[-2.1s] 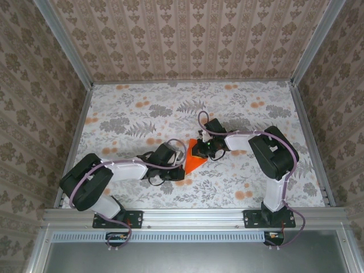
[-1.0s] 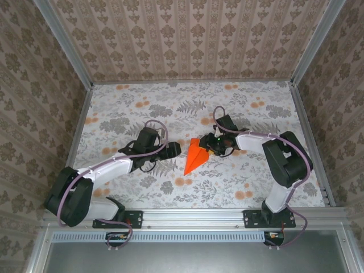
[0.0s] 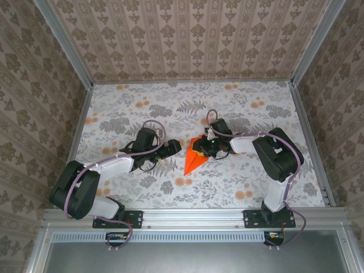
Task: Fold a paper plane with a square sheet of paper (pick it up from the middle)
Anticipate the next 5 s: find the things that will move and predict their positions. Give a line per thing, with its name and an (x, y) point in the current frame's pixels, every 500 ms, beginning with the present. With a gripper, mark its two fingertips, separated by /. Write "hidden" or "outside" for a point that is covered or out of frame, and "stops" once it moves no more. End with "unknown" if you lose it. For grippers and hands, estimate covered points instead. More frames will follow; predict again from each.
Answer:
orange folded paper: (195, 154) (194, 135) (192, 129) (189, 132) hidden (169, 150) (172, 151) (176, 152) (181, 154) stops
robot's left gripper: (165, 154)/(179, 147) (172, 155)/(183, 147) (186, 141)/(190, 135) (185, 139)/(185, 138) (166, 136)/(166, 136) (168, 142)/(174, 146) (158, 139)/(175, 138) (141, 153)/(156, 145) (146, 153)/(162, 145) (159, 158)/(173, 150) (167, 163)/(177, 157)
robot's right gripper: (192, 150)/(195, 152) (192, 136)/(192, 136) (188, 128)/(189, 128) (194, 127)/(198, 132) (214, 129)/(224, 134) (234, 134)/(246, 140) (212, 142)/(221, 145) (170, 152)/(176, 152) (184, 164)/(190, 161) (185, 155)/(192, 154) (186, 158)/(193, 159)

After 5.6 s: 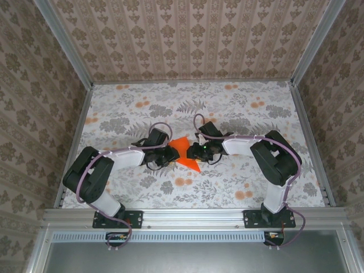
robot's left gripper: (174, 160)/(178, 157) (177, 157)/(179, 156) (179, 154)/(179, 153) (179, 153)/(179, 153) (178, 154)/(178, 154) (168, 153)/(173, 148) (160, 152)/(167, 146) (174, 152)/(178, 149) (178, 152)/(181, 150) stops
robot's right gripper: (188, 157)/(193, 159) (187, 157)/(194, 158) (187, 162)/(198, 157) (182, 166)/(191, 158) (187, 161)/(192, 156) (187, 159)/(187, 158) (186, 157)/(186, 157) (185, 157)/(185, 157) stops

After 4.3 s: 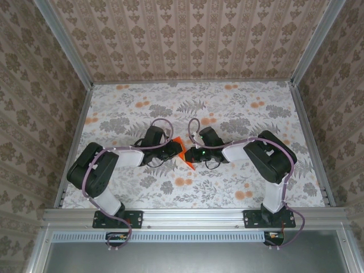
robot's left gripper: (180, 151)/(182, 150) (180, 152)/(181, 151) (179, 153)/(181, 152) (178, 154)/(180, 153) (177, 153)/(179, 152) (181, 157)/(183, 156) (181, 158)/(183, 157) (181, 158)/(183, 157) (181, 157)/(182, 156) (185, 159)/(187, 158) (184, 160)/(185, 159)
robot's right gripper: (184, 158)/(184, 158) (183, 158)/(185, 158) (184, 159)/(187, 159) (186, 162)/(188, 162) (187, 164)/(188, 164) (186, 164)/(188, 164) (188, 165)/(191, 165) stops

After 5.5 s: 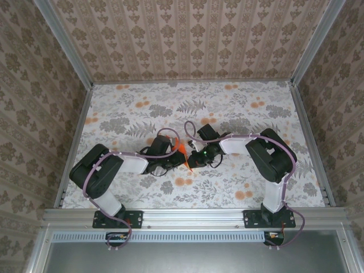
robot's left gripper: (183, 160)/(185, 160) (183, 160)/(184, 160) (183, 160)/(184, 160) (183, 160)/(183, 160) (183, 160)/(183, 160) (180, 156)/(182, 156) (179, 147)/(181, 146) (178, 149)/(180, 148) (175, 151)/(177, 150) stops
robot's right gripper: (188, 168)/(189, 167) (190, 167)/(193, 167) (186, 168)/(186, 168) (189, 170)/(189, 170) (186, 163)/(187, 163) (188, 166)/(188, 166) (188, 166)/(188, 166) (188, 166)/(188, 166) (188, 166)/(188, 166) (187, 164)/(187, 164) (182, 158)/(182, 158)

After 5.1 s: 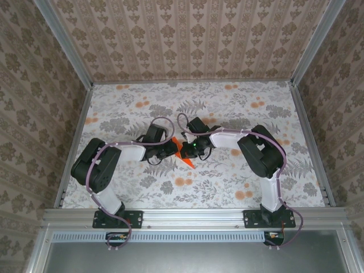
robot's left gripper: (175, 150)/(176, 150) (173, 147)/(176, 146) (173, 147)/(175, 146) (162, 142)/(164, 141) (157, 137)/(159, 136) (174, 149)/(174, 149) (175, 149)/(175, 149) (175, 149)/(175, 149) (176, 149)/(176, 149) (173, 141)/(179, 139) (176, 140)/(189, 140)
robot's right gripper: (182, 157)/(182, 157) (182, 158)/(183, 158) (183, 158)/(183, 158) (183, 158)/(183, 158) (183, 158)/(183, 158) (183, 159)/(183, 159) (179, 158)/(179, 158) (182, 160)/(182, 160) (195, 174)/(195, 174) (200, 153)/(208, 154) (214, 146)/(229, 149)

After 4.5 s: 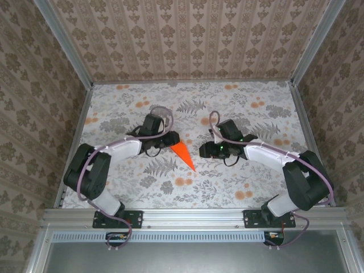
orange folded paper: (181, 152) (180, 151) (180, 151) (180, 151) (178, 152) (179, 154) (181, 150) (189, 147) (189, 148) (188, 149) (187, 151)
robot's left gripper: (173, 141)/(178, 140) (176, 140)/(189, 140) (173, 147)/(185, 148) (176, 146)/(188, 147) (174, 149)/(182, 150) (173, 150)/(178, 150) (176, 145)/(177, 145) (184, 142)/(184, 142) (179, 149)/(179, 149) stops
robot's right gripper: (200, 154)/(208, 155) (214, 146)/(228, 150) (221, 142)/(237, 146) (221, 142)/(237, 147) (221, 144)/(237, 148) (221, 145)/(237, 149) (221, 145)/(237, 150) (215, 143)/(229, 147) (192, 152)/(200, 152) (183, 150)/(189, 150) (185, 153)/(195, 152)

